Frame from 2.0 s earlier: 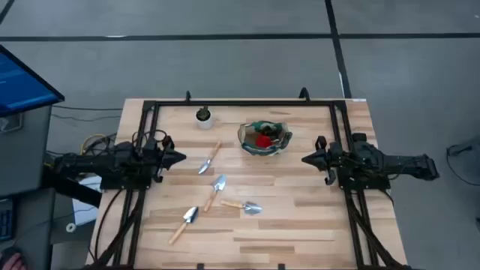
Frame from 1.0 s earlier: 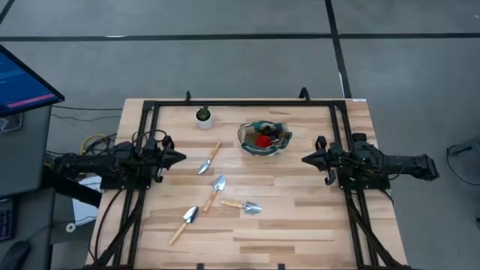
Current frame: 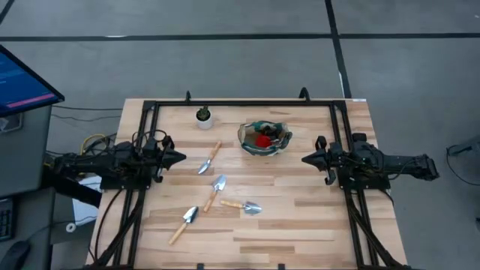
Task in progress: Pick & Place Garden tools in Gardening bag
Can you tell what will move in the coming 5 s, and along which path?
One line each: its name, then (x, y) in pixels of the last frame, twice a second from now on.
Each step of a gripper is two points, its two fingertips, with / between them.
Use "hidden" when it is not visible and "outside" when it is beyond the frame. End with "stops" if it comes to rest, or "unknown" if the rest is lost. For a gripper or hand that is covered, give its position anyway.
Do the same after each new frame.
robot's left gripper: (186, 156)/(186, 157) (186, 157)/(186, 157) (186, 157)/(186, 157) (186, 155)/(185, 156) (185, 152)/(185, 152) (183, 145)/(183, 145) (179, 134)/(179, 134) (197, 134)/(195, 138) (222, 138)/(224, 144) (221, 150)/(226, 157) (213, 140)/(221, 148)
robot's right gripper: (302, 159)/(302, 159) (301, 159)/(301, 159) (302, 159)/(302, 159) (301, 159)/(301, 159) (301, 159)/(301, 159) (302, 159)/(302, 159) (303, 157)/(303, 157) (305, 150)/(305, 150) stops

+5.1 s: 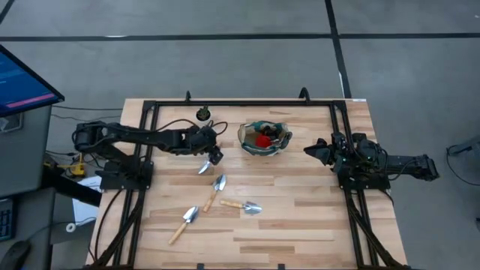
narrow wooden-handled trowel: (210, 157) (211, 153) (211, 149) (216, 143) (223, 135) (230, 128) (235, 125) (239, 125) (242, 126) (242, 128) (241, 131)
robot's left gripper: (212, 140)/(220, 147) (211, 149)/(218, 157) (214, 152)/(216, 153) (225, 106)/(227, 107) (246, 105)/(247, 107) (234, 117)/(235, 119) (242, 118)/(243, 120) (246, 120)/(247, 122) (243, 117)/(244, 119) (244, 118)/(245, 121) (245, 121)/(247, 127)
robot's right gripper: (306, 151)/(304, 149) (306, 151)/(304, 148) (306, 151)/(304, 149) (305, 151)/(303, 149) (305, 147)/(304, 145) (304, 143)/(304, 142) (304, 142)/(304, 141) stops

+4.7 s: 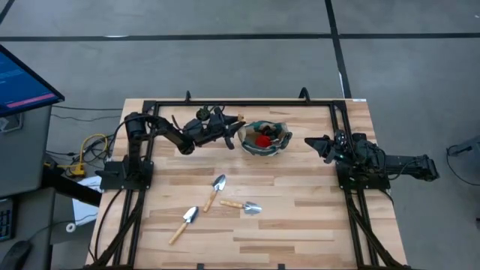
robot's left gripper: (244, 118)/(245, 122) (245, 120)/(248, 128) (241, 118)/(242, 120) (241, 119)/(242, 120) (240, 118)/(245, 125) (247, 112)/(254, 123) (244, 108)/(252, 120) (226, 110)/(234, 123) (220, 151)/(226, 164) (216, 183)/(223, 193) (212, 171)/(217, 178)
robot's right gripper: (305, 139)/(305, 138) (305, 140)/(305, 138) (305, 140)/(305, 138) (305, 140)/(305, 138) (306, 137)/(306, 136) (305, 138)/(305, 137) (305, 138)/(305, 137) (305, 138)/(306, 136) (304, 141)/(304, 139) (303, 143)/(303, 141) (297, 154)/(297, 151)

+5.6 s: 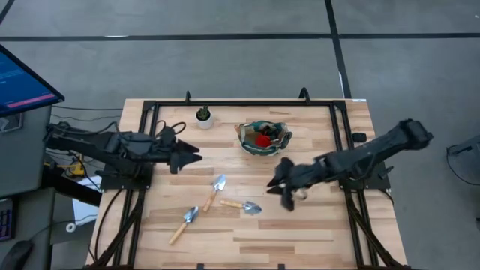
wide wooden-handled trowel: (241, 206) (241, 206) (241, 206) hidden hidden hidden hidden hidden (263, 74) (263, 92) (257, 102)
robot's left gripper: (199, 150)/(202, 157) (196, 148)/(197, 157) (195, 149)/(195, 158) (195, 148)/(195, 158) (194, 147)/(194, 156) (185, 134)/(186, 144) (181, 123)/(185, 133) (180, 120)/(184, 131) (177, 116)/(183, 128) stops
robot's right gripper: (264, 193)/(265, 188) (238, 207)/(239, 200) (227, 209)/(228, 197) (230, 206)/(231, 198) (227, 192)/(228, 189) (245, 113)/(247, 111) (255, 92)/(258, 92) (239, 51)/(242, 50) (265, 67)/(267, 67) (261, 88)/(264, 88) (255, 98)/(258, 98)

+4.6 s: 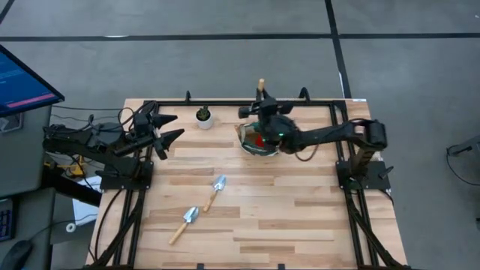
wide wooden-handled trowel: (259, 95) (257, 104) (254, 107) (253, 108) (255, 107) (256, 105) (255, 109) (253, 109) (251, 108) (248, 108) (244, 107)
robot's left gripper: (177, 116)/(184, 128) (175, 114)/(182, 127) (175, 114)/(182, 127) (175, 114)/(182, 127) (175, 114)/(182, 127) (175, 114)/(182, 128) (176, 115)/(182, 128) (201, 105)/(203, 120) (224, 92)/(219, 105) (238, 94)/(231, 105) (242, 93)/(236, 103)
robot's right gripper: (258, 91)/(261, 91) (255, 99)/(258, 99) (252, 103)/(254, 103) (252, 103)/(254, 103) (254, 103)/(256, 103) (255, 100)/(258, 100) (254, 105)/(256, 105) (252, 104)/(255, 104) (250, 103)/(252, 102) (245, 102)/(247, 102) (241, 102)/(243, 101)

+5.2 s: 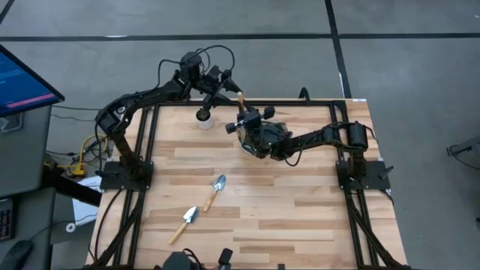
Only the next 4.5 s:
wide wooden-handled trowel: (243, 107) (241, 108) (239, 110) (236, 106) (236, 108) (242, 108) (249, 106) (252, 110) (252, 116) (253, 117)
robot's left gripper: (243, 93)/(236, 104) (243, 97)/(238, 105) (241, 99)/(240, 101) (238, 95)/(237, 97) (237, 96)/(236, 98) (241, 93)/(240, 95) (251, 99)/(249, 101) (255, 99)/(254, 100) (256, 113)/(254, 114) (257, 106)/(256, 107)
robot's right gripper: (239, 101)/(241, 101) (237, 102)/(240, 101) (236, 103)/(239, 102) (234, 104)/(243, 100) (256, 114)/(265, 110) (324, 112)/(324, 112) (303, 126)/(303, 126) (300, 123)/(300, 123) (296, 121)/(296, 121) (295, 121)/(295, 121)

